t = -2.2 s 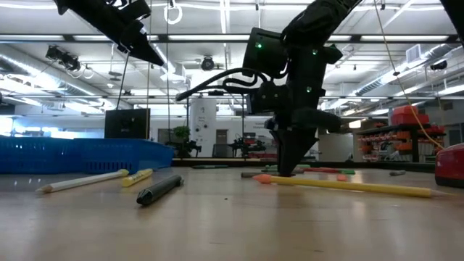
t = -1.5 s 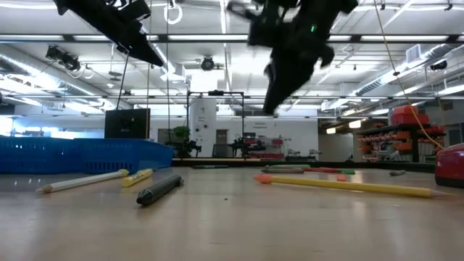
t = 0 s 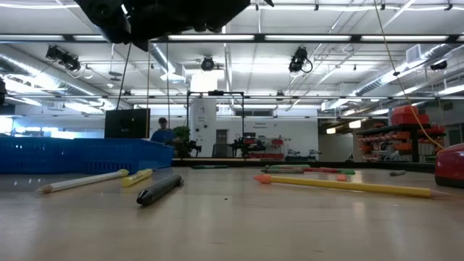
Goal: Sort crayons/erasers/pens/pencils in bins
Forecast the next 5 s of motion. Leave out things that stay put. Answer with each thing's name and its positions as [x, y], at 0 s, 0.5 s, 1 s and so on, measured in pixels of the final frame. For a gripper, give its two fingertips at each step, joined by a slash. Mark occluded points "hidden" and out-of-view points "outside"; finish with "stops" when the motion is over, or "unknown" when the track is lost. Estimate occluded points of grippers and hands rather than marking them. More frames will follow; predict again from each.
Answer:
dark brown crayon: [265, 1] [265, 1] [265, 1] [265, 1] [265, 1] [265, 1] [266, 3] [262, 12] [245, 39] [207, 72] [155, 90]
robot's left gripper: outside outside outside outside outside outside outside outside [250, 32]/[250, 32] [206, 65]/[207, 65] [150, 87]/[152, 88]
robot's right gripper: outside outside outside outside/[264, 0] [263, 1]/[263, 1] [263, 1]/[263, 1] [263, 0]/[263, 1] [269, 7]/[269, 9] [297, 38]/[296, 40] [327, 103]/[325, 103] [285, 113]/[287, 112]

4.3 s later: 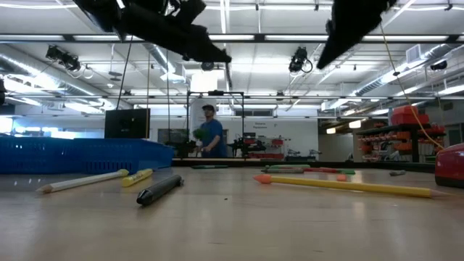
dark brown crayon: [228, 65] [176, 83] [131, 99] [118, 107] [112, 111] [111, 123] hidden hidden hidden hidden hidden
robot's left gripper: [229, 59]/[230, 60] [170, 81]/[171, 81] [135, 91]/[136, 92] [126, 96]/[128, 97] [119, 100]/[121, 102] [117, 112]/[119, 113] [112, 127]/[114, 128] [113, 134]/[115, 136] [116, 135]/[121, 139] [124, 127]/[131, 133] [129, 124]/[135, 129]
robot's right gripper: [320, 68]/[319, 70] [307, 124]/[306, 123] [282, 114]/[284, 114] [282, 119]/[285, 118] [269, 102]/[272, 102] [258, 76]/[260, 76] [258, 80]/[260, 81] [260, 88]/[262, 88] [262, 92]/[264, 92] [272, 106]/[274, 105] [271, 106]/[273, 105]

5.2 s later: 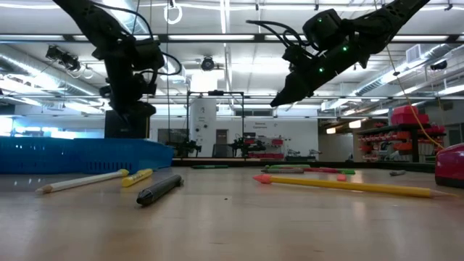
gray crayon: [283, 171] [283, 171] [283, 171] [283, 171] [283, 171] [283, 171] [283, 171] [283, 171] [283, 171] [275, 161] [268, 109]
robot's left gripper: [130, 124]/[136, 129] [167, 101]/[172, 105] [173, 92]/[177, 95] [180, 87]/[182, 91] [188, 80]/[190, 84] [187, 81]/[188, 85] [185, 82]/[187, 86] [185, 82]/[187, 85] [185, 82]/[187, 85] [187, 81]/[189, 84] [223, 58]/[224, 58]
robot's right gripper: [271, 105]/[272, 105] [288, 128]/[288, 128] [273, 113]/[275, 113] [278, 157]/[278, 155] [287, 157]/[285, 156] [288, 161]/[287, 160] [299, 173]/[298, 172] [299, 174]/[298, 173] [298, 174]/[298, 173] [291, 170]/[291, 169] [276, 117]/[276, 117]

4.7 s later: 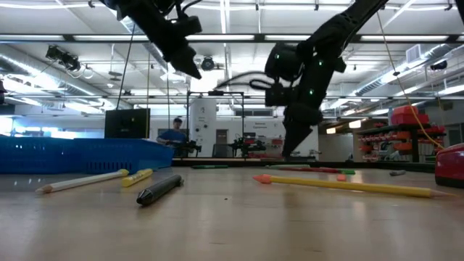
gray crayon: [270, 154] [266, 79] [250, 39] [239, 20] [232, 22] [228, 21] [228, 23] [229, 24] [230, 26] [228, 36] [216, 49]
robot's left gripper: [199, 75]/[201, 77] [221, 61]/[222, 60] [221, 44]/[220, 40] [228, 25]/[225, 17] [232, 23]/[232, 17] [232, 24]/[232, 19] [234, 25]/[233, 22] [234, 25]/[234, 23] [234, 26]/[234, 26] [231, 37]/[231, 36] [218, 51]/[218, 50]
robot's right gripper: [284, 157]/[284, 157] [278, 86]/[278, 87] [260, 38]/[259, 40] [248, 33]/[248, 34] [238, 41]/[237, 42] [236, 35]/[236, 36] [236, 35]/[236, 36] [237, 39]/[237, 40] [238, 41]/[238, 42] [238, 44]/[239, 45] [243, 53]/[243, 56]

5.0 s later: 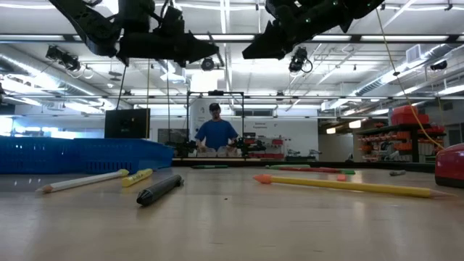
gray crayon: [216, 49] [180, 61] [149, 84] [128, 106] [120, 122] [117, 135] hidden hidden hidden hidden hidden
robot's left gripper: [218, 51]/[218, 50] [183, 63]/[184, 62] [145, 88]/[146, 89] [131, 98]/[132, 98] [124, 117]/[126, 118] [119, 135]/[122, 135] [112, 145]/[115, 146] [110, 141]/[116, 144] [121, 112]/[127, 113] [160, 77]/[163, 78] [164, 74]/[167, 75]
robot's right gripper: [243, 53]/[243, 56] [247, 85]/[246, 88] [242, 137]/[242, 138] [241, 136]/[240, 137] [241, 136]/[240, 137] [241, 136]/[240, 136] [240, 134]/[238, 134] [240, 134]/[238, 134] [244, 109]/[245, 109] [276, 145]/[278, 143] [295, 165]/[297, 162]

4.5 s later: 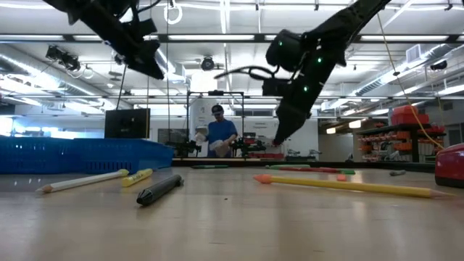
red crayon: [299, 169] [297, 169] [296, 169] [294, 169] [293, 169] [290, 169] [285, 170] [279, 170] [276, 171] stops
robot's right gripper: [276, 145]/[278, 143] [295, 165]/[297, 162] [295, 170]/[297, 168] [293, 172]/[296, 171] [291, 172]/[293, 171] [291, 171]/[292, 171] [281, 157]/[281, 157] [276, 112]/[276, 113] [273, 161]/[274, 160] [279, 174]/[280, 173] [293, 177]/[293, 177]

